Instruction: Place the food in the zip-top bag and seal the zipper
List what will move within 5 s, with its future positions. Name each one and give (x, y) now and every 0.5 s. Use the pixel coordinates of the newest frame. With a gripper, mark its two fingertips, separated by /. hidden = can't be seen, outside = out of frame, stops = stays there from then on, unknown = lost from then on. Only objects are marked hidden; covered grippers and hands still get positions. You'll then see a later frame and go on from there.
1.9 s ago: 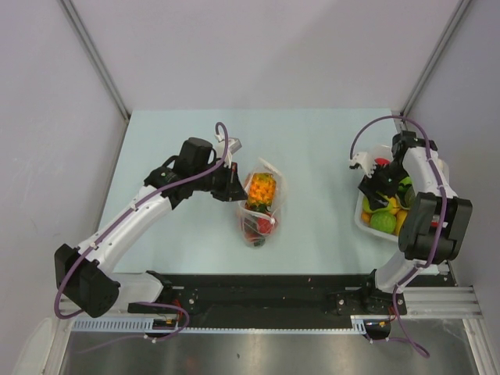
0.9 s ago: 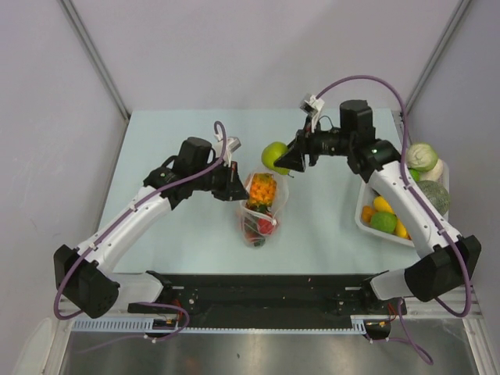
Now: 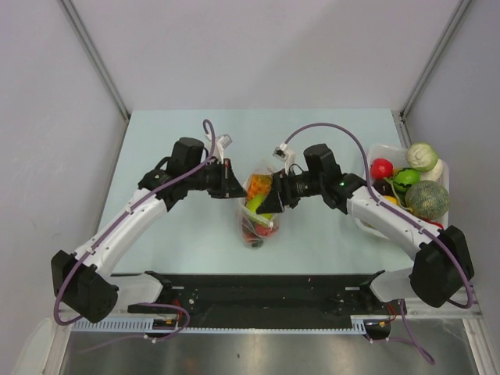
clear zip-top bag: (260, 206) (259, 209) (259, 209) (259, 209) (262, 217) (253, 220) (252, 221) (255, 223) (254, 223) (249, 223) (254, 227)
green pear: (259, 208) (254, 217) (252, 219) (252, 220) (256, 230) (254, 232) (255, 233) (258, 234) (257, 236) (257, 239) (261, 236)
orange toy pineapple: (259, 191) (260, 195) (262, 196) (260, 196) (258, 204) (256, 205) (253, 207) (250, 209) (245, 209) (240, 209) (241, 214)
robot's left gripper: (246, 193)/(246, 193) (246, 194)/(246, 194) (245, 195)/(245, 195) (245, 195)/(245, 195) (246, 208)/(246, 208) (248, 213)/(248, 213) (249, 214)/(249, 214) (240, 216)/(245, 224) (251, 222)/(245, 251) (246, 239)/(242, 255) (254, 240)/(252, 245)
robot's right gripper: (258, 211)/(265, 206) (259, 221)/(267, 207) (281, 198)/(292, 187) (280, 209)/(280, 209) (273, 203)/(273, 203) (268, 215)/(277, 201) (272, 214)/(272, 214) (263, 211)/(263, 211) (259, 207)/(259, 207) (257, 206)/(257, 206) (253, 209)/(253, 209)

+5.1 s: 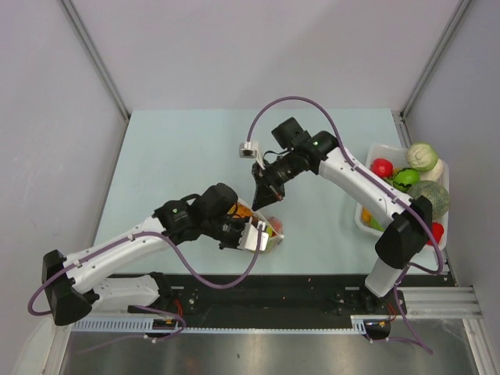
orange toy pineapple: (241, 214) (237, 211) (236, 209) (233, 209) (230, 210) (231, 219) (233, 218) (236, 218) (233, 218) stops
robot's left gripper: (253, 242)/(253, 244) (256, 240)/(256, 240) (258, 234)/(258, 234) (256, 232)/(256, 232) (253, 216)/(256, 233) (276, 199)/(276, 218) (282, 210)/(282, 221) (284, 215)/(284, 221) (279, 217)/(279, 217) (250, 216)/(250, 216) (261, 218)/(261, 218)
robot's right gripper: (253, 209)/(253, 209) (299, 184)/(305, 164) (291, 237)/(294, 217) (279, 217)/(279, 215) (281, 217)/(281, 217) (281, 217)/(281, 217) (281, 216)/(281, 216) (282, 217)/(282, 217) (287, 215)/(287, 215) (301, 207)/(301, 207) (281, 228)/(283, 202)

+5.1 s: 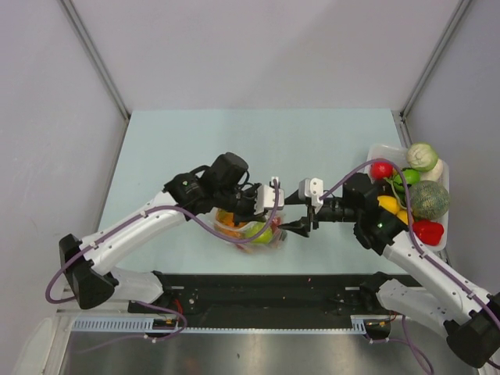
clear zip-top bag: (251, 226) (253, 227) (254, 227) (256, 228) (258, 230) (263, 232) (268, 229) (269, 226) (264, 215) (259, 195) (256, 186)
green pear: (259, 231) (263, 232) (264, 232) (267, 233) (270, 234) (275, 231) (283, 223) (285, 216) (279, 202) (274, 176) (269, 168)
orange toy pineapple: (231, 221) (234, 221) (235, 222) (237, 225) (239, 227) (245, 230) (254, 227) (256, 222) (251, 211) (247, 187) (244, 177)
robot's left gripper: (266, 219)/(266, 219) (271, 220)/(271, 220) (270, 220)/(270, 220) (275, 220)/(275, 220) (276, 220)/(276, 220) (269, 220)/(269, 220) (244, 219)/(244, 219) (218, 209)/(218, 209) (218, 191)/(218, 191) (222, 157)/(222, 157) (221, 146)/(230, 153)
robot's right gripper: (278, 225)/(280, 203) (276, 218)/(276, 209) (276, 222)/(277, 206) (283, 222)/(284, 204) (280, 218)/(280, 218) (288, 214)/(288, 214) (298, 207)/(298, 207) (303, 205)/(303, 205) (290, 185)/(290, 185) (284, 160)/(284, 160) (274, 160)/(285, 144)

